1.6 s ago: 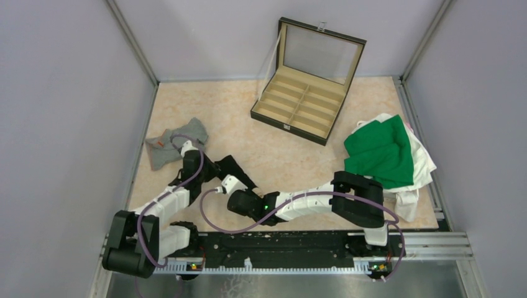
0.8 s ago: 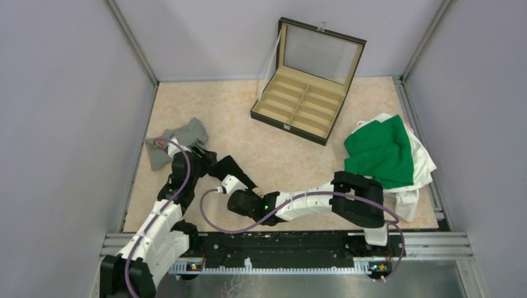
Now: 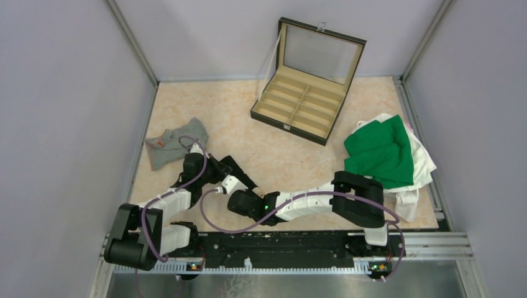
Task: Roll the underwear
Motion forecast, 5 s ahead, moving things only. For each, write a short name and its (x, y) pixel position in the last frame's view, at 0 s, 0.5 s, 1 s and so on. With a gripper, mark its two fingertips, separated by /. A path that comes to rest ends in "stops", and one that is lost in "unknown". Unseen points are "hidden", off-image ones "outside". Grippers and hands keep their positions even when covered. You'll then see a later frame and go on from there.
black underwear with beige waistband: (240, 180) (241, 181) (241, 181) (242, 182) (242, 182) (242, 182) (242, 182) (243, 182) (243, 183) (246, 181) (251, 180)
robot's left gripper: (231, 168)/(231, 168) (229, 173)/(229, 173) (229, 173)/(229, 173) (229, 172)/(229, 172) (229, 173)/(229, 173) (227, 173)/(227, 173) (226, 172)/(226, 172) (226, 173)/(226, 173) (226, 173)/(226, 173) (227, 173)/(227, 173) (244, 162)/(244, 162)
robot's right gripper: (247, 202)/(249, 200) (253, 207)/(258, 199) (251, 193)/(257, 187) (258, 177)/(259, 177) (266, 179)/(266, 179) (262, 183)/(262, 183) (259, 188)/(259, 188) (263, 192)/(263, 192) (262, 187)/(262, 186) (260, 187)/(260, 187) (262, 197)/(262, 197)

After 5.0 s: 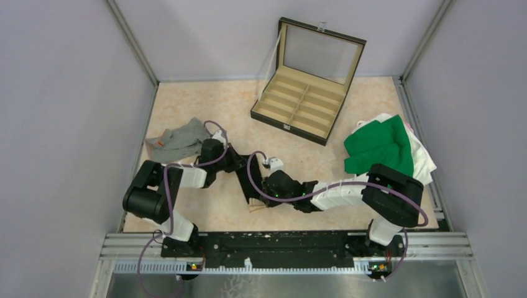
black underwear with beige waistband: (252, 180) (255, 178) (256, 177) (256, 177) (255, 177) (255, 177) (255, 177) (256, 177) (257, 176) (259, 177) (263, 179)
robot's left gripper: (247, 161)/(247, 161) (254, 151)/(255, 151) (236, 155)/(240, 154) (224, 176)/(230, 173) (229, 184)/(239, 180) (239, 195)/(250, 192) (241, 195)/(252, 192) (244, 194)/(252, 192) (251, 194)/(253, 193) (255, 194)/(256, 194) (261, 199)/(261, 199)
robot's right gripper: (261, 198)/(261, 198) (265, 196)/(265, 196) (261, 187)/(261, 187) (255, 195)/(255, 195) (253, 195)/(254, 194) (273, 175)/(280, 173) (279, 180)/(285, 177) (280, 180)/(287, 177) (285, 181)/(291, 178) (281, 187)/(289, 177) (288, 213)/(285, 199)

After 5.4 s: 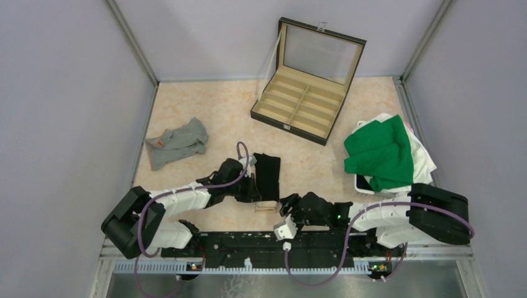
robot's left gripper: (261, 199)/(261, 199) (262, 199)/(262, 199) (262, 199)/(262, 199) (262, 199)/(263, 199) (261, 199)/(261, 199) (253, 187)/(255, 187) (263, 200)/(263, 200) (261, 207)/(261, 207) stops
robot's right gripper: (284, 212)/(279, 201) (278, 212)/(273, 202) (275, 210)/(270, 201) (272, 208)/(267, 200) (270, 207)/(270, 206) (269, 213)/(269, 212) (268, 214)/(268, 213) (268, 215)/(268, 214) (269, 211)/(270, 210) (270, 206)/(270, 205) (272, 205)/(272, 205)

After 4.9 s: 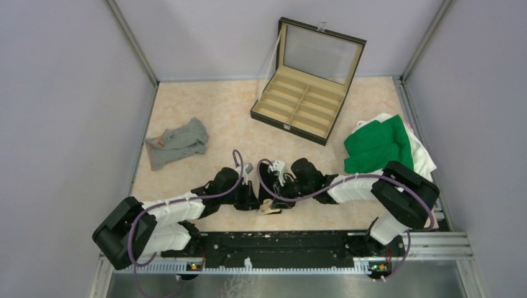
robot's left gripper: (261, 206)/(261, 206) (256, 202)/(256, 202) (260, 189)/(260, 189) (267, 204)/(267, 204) (265, 206)/(265, 206) (265, 201)/(265, 201) (268, 199)/(268, 199) stops
robot's right gripper: (272, 206)/(272, 205) (273, 205)/(273, 204) (274, 204)/(274, 204) (273, 204)/(274, 203) (273, 204)/(274, 203) (273, 203)/(274, 203) (277, 201)/(279, 200) (283, 200)/(287, 198) (289, 201)/(291, 200) (291, 192)/(298, 186) (285, 207)/(286, 194)

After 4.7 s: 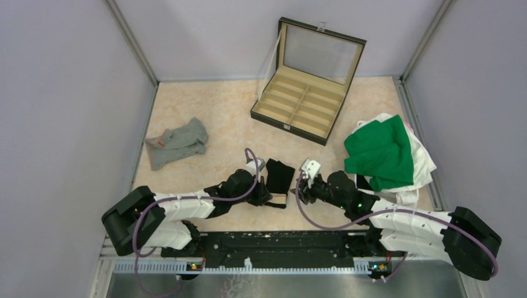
black underwear with beige waistband: (278, 183) (278, 183) (278, 183) (278, 182) (277, 183) (276, 189) (276, 191) (277, 193) stops
robot's right gripper: (290, 189)/(296, 181) (285, 211)/(284, 199) (282, 210)/(280, 197) (282, 204)/(281, 198) (279, 201)/(279, 201) (277, 210)/(277, 209) (276, 211)/(276, 211) stops

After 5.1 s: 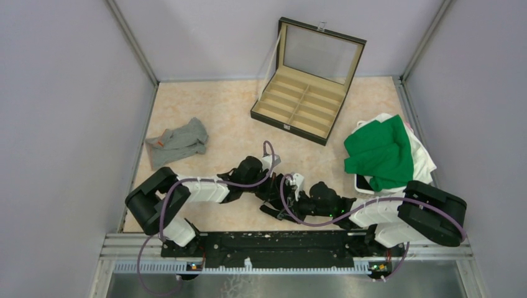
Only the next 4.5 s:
robot's left gripper: (281, 196)/(281, 196) (278, 194)/(278, 194) (274, 194)/(274, 194) (272, 193)/(272, 193) (273, 183)/(273, 183) (272, 184)/(272, 184) (273, 185)/(273, 185) (274, 186)/(274, 186) (274, 177)/(274, 177) (274, 194)/(274, 194)
robot's right gripper: (279, 214)/(279, 213) (280, 213)/(280, 212) (281, 210)/(281, 210) (280, 207)/(281, 207) (280, 207)/(280, 207) (282, 203)/(282, 203) (282, 201)/(282, 201) (282, 198)/(283, 198) stops

